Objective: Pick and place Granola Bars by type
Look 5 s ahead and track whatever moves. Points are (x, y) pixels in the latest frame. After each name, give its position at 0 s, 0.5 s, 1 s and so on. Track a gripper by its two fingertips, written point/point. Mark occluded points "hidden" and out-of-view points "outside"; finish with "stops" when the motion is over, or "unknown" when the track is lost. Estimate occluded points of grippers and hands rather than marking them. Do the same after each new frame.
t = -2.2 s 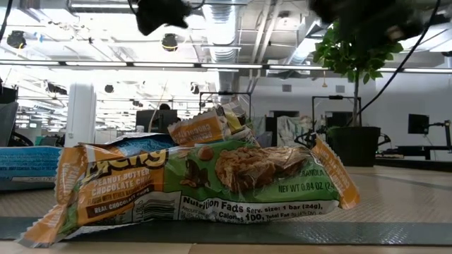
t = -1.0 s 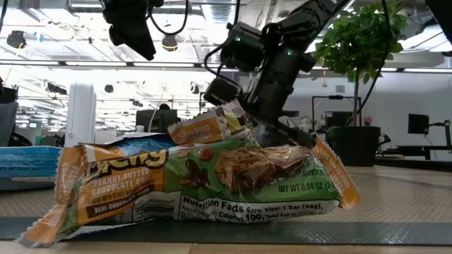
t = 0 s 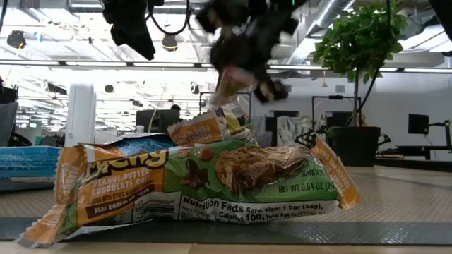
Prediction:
red granola bar: hidden hidden hidden hidden hidden hidden hidden hidden hidden (221, 102) (260, 11)
robot's left gripper: (153, 59)/(153, 55) (185, 19)/(182, 11) outside outside (196, 7)/outside (184, 85)/(190, 77) (182, 143)/(201, 133) (182, 173)/(207, 162) (186, 171)/(200, 166) (211, 145)/(216, 143) (265, 14)/(268, 9)
robot's right gripper: (222, 95)/(224, 98) (369, 20)/(370, 22) outside outside (354, 23)/(368, 41) (332, 15)/(337, 32) (390, 3)/(388, 18) (405, 9)/(401, 22) (395, 13)/(391, 24) (371, 17)/(373, 26) (308, 2)/(314, 16)

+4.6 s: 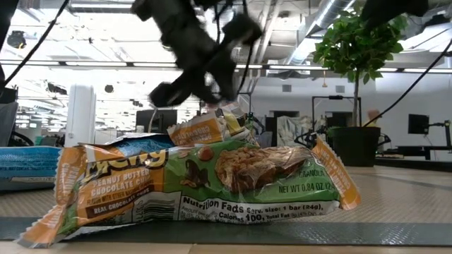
red granola bar: (221, 102) (260, 11) hidden hidden (331, 7) hidden hidden hidden hidden hidden hidden
robot's left gripper: (232, 118)/(236, 115) (268, 2)/outside outside outside (266, 3)/outside (249, 20)/outside (247, 18)/outside (245, 21)/outside (227, 3)/outside (132, 24)/outside (71, 100)/(74, 86)
robot's right gripper: (363, 22)/(366, 30) outside/(302, 6) outside outside outside outside outside outside outside/(451, 41) outside/(410, 11) (374, 5)/(364, 19)

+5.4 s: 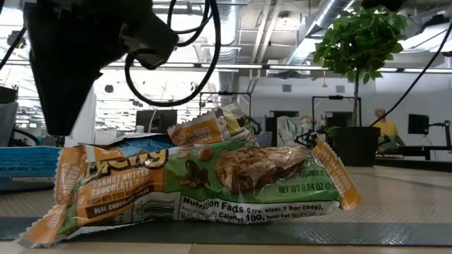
blue granola bar: (30, 168) (30, 168) (31, 167) (38, 67) hidden hidden hidden hidden hidden hidden hidden
blue granola bar: (150, 155) (150, 155) (150, 155) (150, 155) (150, 155) (150, 155) (150, 155) (150, 155) (147, 159) (135, 133) (66, 78)
robot's left gripper: (56, 134)/(59, 134) (13, 174)/(13, 177) (21, 176)/(22, 177) (51, 83)/(53, 83) outside outside outside (162, 75)/(179, 47) (162, 183)/(181, 166) (161, 168)/(168, 160) (55, 42)/(58, 39)
robot's right gripper: outside/(365, 8) outside/(366, 4) outside outside outside outside outside outside outside outside outside

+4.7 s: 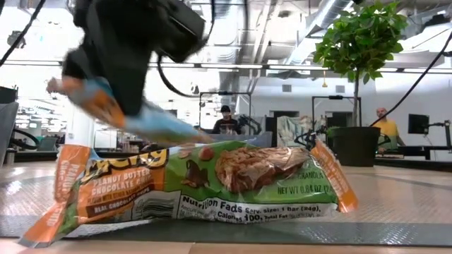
blue granola bar: (129, 113) (24, 54) hidden hidden hidden hidden hidden hidden hidden hidden hidden
orange-ended chocolate chip granola bar: hidden hidden hidden hidden hidden hidden hidden hidden hidden (169, 37) (76, 35)
robot's left gripper: (131, 122)/(133, 120) outside outside outside (187, 51)/(199, 33) (233, 145)/(258, 123) (230, 151)/(258, 127) (242, 193)/(276, 170) (236, 192)/(243, 188) (196, 82)/(199, 80) outside

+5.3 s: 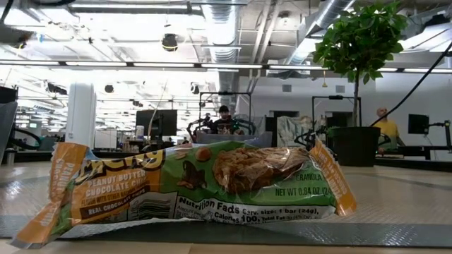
green peanut butter granola bar: (191, 186) (191, 186) (191, 186) (191, 186) (191, 186) (185, 175) (157, 121) (130, 66) (113, 34) hidden hidden
orange-ended chocolate chip granola bar: (6, 34) (2, 79) hidden hidden hidden hidden hidden hidden hidden hidden hidden
robot's left gripper: outside outside (39, 41)/(56, 19) (162, 34)/outside (174, 144)/(164, 114) (197, 160)/(185, 126) (188, 195)/(183, 189) (167, 158)/(166, 158) outside outside outside

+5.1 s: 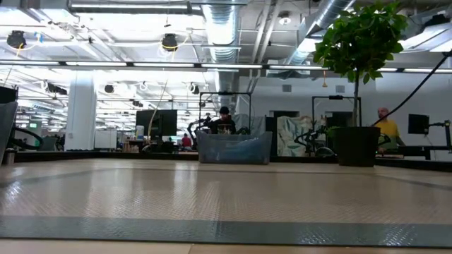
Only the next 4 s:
robot's left gripper: outside outside (209, 12)/(216, 0) (210, 17)/(218, 6) (207, 20)/(215, 10) outside (243, 1)/outside (139, 47)/(132, 34) (99, 34)/(87, 24)
robot's right gripper: outside outside outside outside/(391, 7) (398, 52)/(384, 61) (384, 62)/(372, 67) (376, 65)/(366, 69) stops

